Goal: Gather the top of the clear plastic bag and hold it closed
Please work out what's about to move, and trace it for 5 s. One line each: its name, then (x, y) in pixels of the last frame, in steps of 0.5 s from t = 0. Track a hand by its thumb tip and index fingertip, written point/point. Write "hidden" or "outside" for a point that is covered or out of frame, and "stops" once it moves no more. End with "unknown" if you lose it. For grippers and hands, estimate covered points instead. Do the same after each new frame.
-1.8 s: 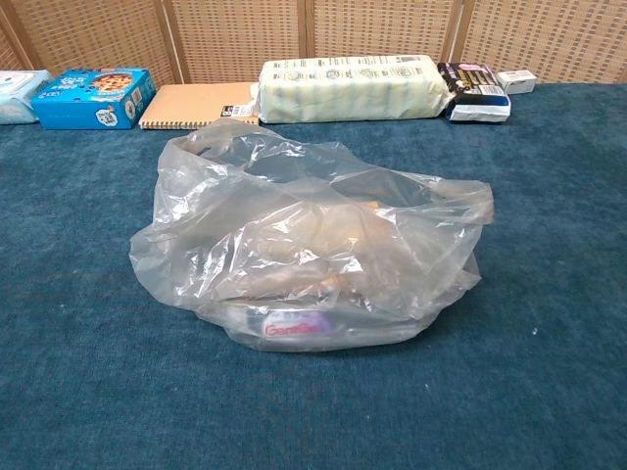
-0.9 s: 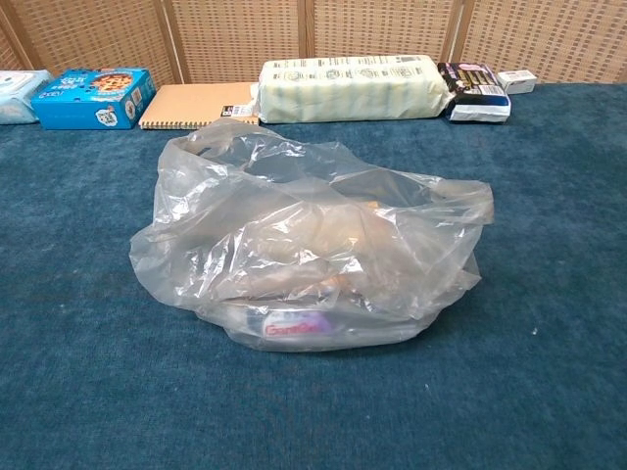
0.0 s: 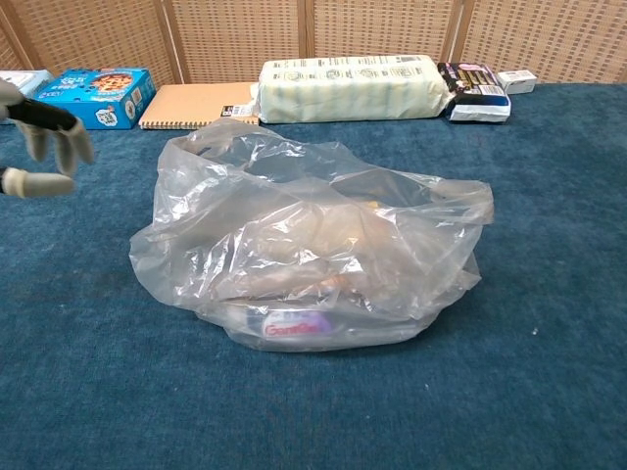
clear plastic bag: (305, 240) (305, 240) (311, 245) (311, 246) (309, 241) (307, 234) (302, 226) (305, 237) (313, 238) (304, 216) (285, 197)
left robot hand: (72, 185)/(91, 161) (158, 195)/(173, 161) (228, 178)/(241, 149) (260, 150)/(265, 130) (266, 80)/(289, 107) (244, 25)/(292, 86) (178, 0)/(254, 78) (200, 31)/(267, 113) (237, 27)/(303, 96) (201, 5)/(266, 34) (138, 1)/(179, 25)

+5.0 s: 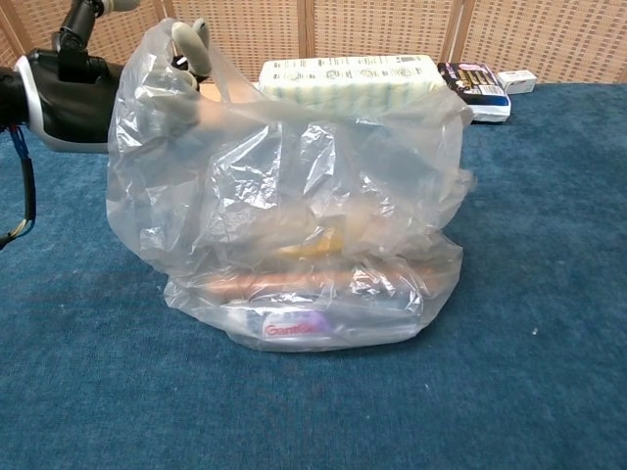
clear plastic bag: (285, 197) (296, 216) (312, 234) (313, 221) (299, 185) (299, 166) (301, 156) (307, 156) (311, 164) (310, 171) (309, 168)
left robot hand: (138, 1)/(179, 25) (179, 16)/(245, 74) (233, 35)/(304, 103) (219, 16)/(282, 67) (160, 0)/(202, 11) (123, 0)/(162, 0) (102, 0)/(141, 0) (104, 0)/(143, 0) (129, 0)/(169, 0) (157, 0)/(196, 0) (154, 0)/(193, 0)
right robot hand: outside outside outside outside outside outside outside outside (569, 117)/(578, 2) (554, 126)/(555, 12) (589, 144)/(581, 26)

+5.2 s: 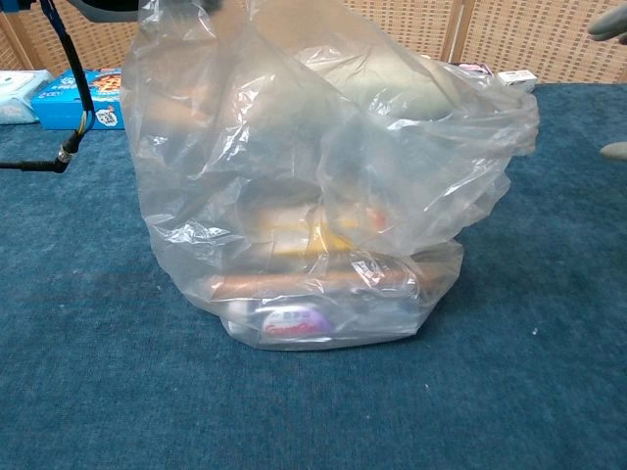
left robot hand: (155, 0)/(194, 0) (165, 0)/(204, 0) (182, 0)/(221, 0) (187, 0)/(226, 0) (172, 0)/(215, 0) (152, 0)/(211, 0) (157, 0)/(220, 0) (181, 0)/(253, 0) (193, 0)/(275, 0) (201, 0)/(289, 0) (213, 0)/(301, 0)
right robot hand: (601, 151)/(589, 30) (531, 172)/(514, 51) (468, 139)/(456, 35) (433, 115)/(447, 61) (439, 51)/(497, 38) (446, 0)/(485, 0) outside outside outside outside outside

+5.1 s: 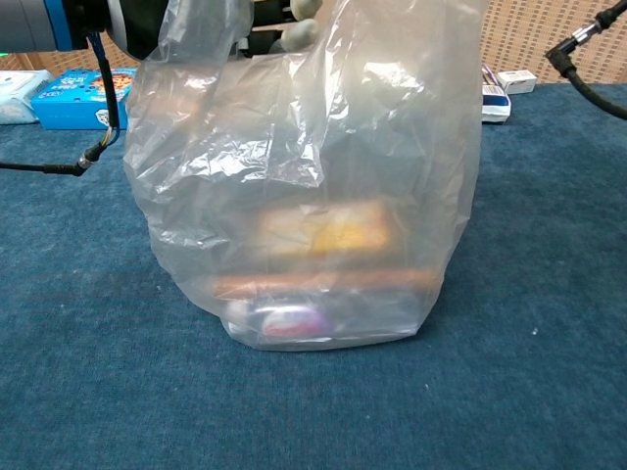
clear plastic bag: (309, 173) (311, 173) (313, 172) (315, 172) (318, 174) (320, 177) (316, 176) (308, 174) (300, 171) (293, 166) (286, 163)
Ganten water bottle: (324, 319) (324, 319) (324, 319) (324, 319) (324, 319) (324, 319) (324, 319) (324, 318) (325, 312) (323, 303) (321, 298)
wooden rolling pin: (324, 284) (324, 284) (324, 284) (324, 284) (324, 284) (324, 284) (324, 284) (324, 283) (323, 279) (319, 275) (312, 273)
left robot hand: (216, 0)/(304, 0) (235, 0)/(332, 0) (255, 0)/(382, 0) (271, 0)/(405, 0) (286, 0)/(420, 0) (299, 0)/(429, 0) (296, 0)/(416, 0) (278, 0)/(379, 0) (253, 0)/(329, 0) (245, 0)/(313, 0) outside

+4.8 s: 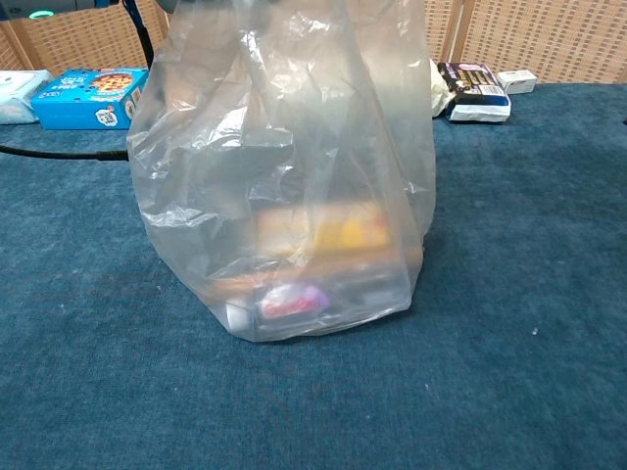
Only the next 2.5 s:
clear plastic bag: (286, 163) (285, 163) (293, 163) (292, 164) (286, 153) (297, 122)
Ganten water bottle: (321, 299) (319, 298) (319, 298) (317, 295) (318, 276) (337, 206)
wooden rolling pin: (315, 273) (308, 272) (308, 272) (305, 271) (295, 253) (308, 184)
yellow and white box: (322, 232) (322, 232) (322, 232) (319, 228) (298, 213) (296, 165)

